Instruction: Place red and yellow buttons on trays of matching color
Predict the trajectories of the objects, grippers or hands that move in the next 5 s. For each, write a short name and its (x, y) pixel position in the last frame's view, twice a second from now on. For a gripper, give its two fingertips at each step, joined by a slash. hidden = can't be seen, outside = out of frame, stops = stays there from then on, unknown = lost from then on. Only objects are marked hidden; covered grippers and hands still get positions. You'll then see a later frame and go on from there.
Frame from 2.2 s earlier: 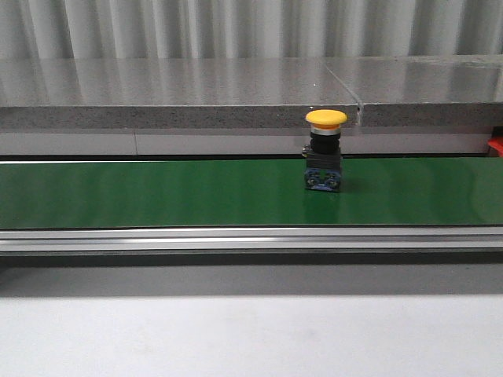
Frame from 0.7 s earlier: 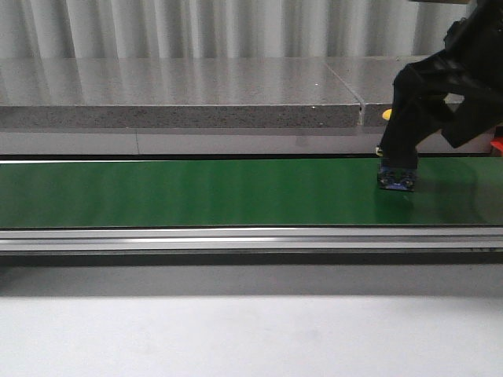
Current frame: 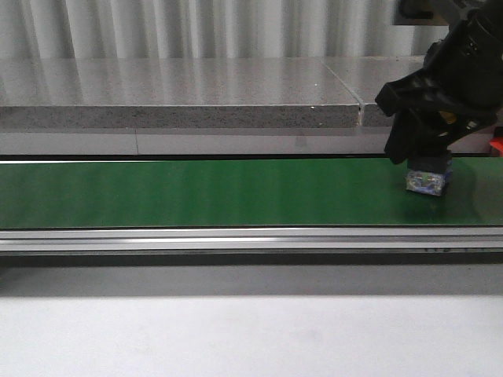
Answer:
robot's right gripper: (406, 158)/(432, 153) outside outside stops

